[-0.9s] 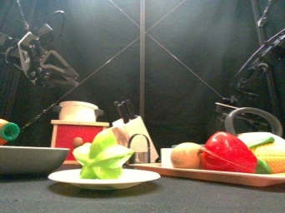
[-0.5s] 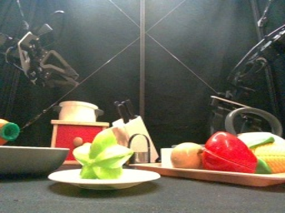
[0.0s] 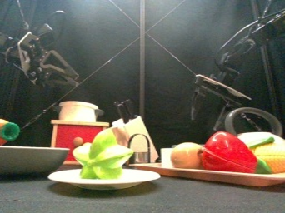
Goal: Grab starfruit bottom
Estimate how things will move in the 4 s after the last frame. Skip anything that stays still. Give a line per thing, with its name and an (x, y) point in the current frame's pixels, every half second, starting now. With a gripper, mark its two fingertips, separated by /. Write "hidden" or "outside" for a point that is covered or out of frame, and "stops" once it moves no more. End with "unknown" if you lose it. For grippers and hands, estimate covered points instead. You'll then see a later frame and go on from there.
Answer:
right gripper: (193, 119)/(215, 130) (165, 99)/(187, 111) (132, 90)/(171, 112) (96, 86)/(155, 117) (73, 118)/(148, 150) (79, 130)/(149, 156) (62, 138)/(142, 168) (52, 149)/(131, 177) (53, 152)/(131, 179)

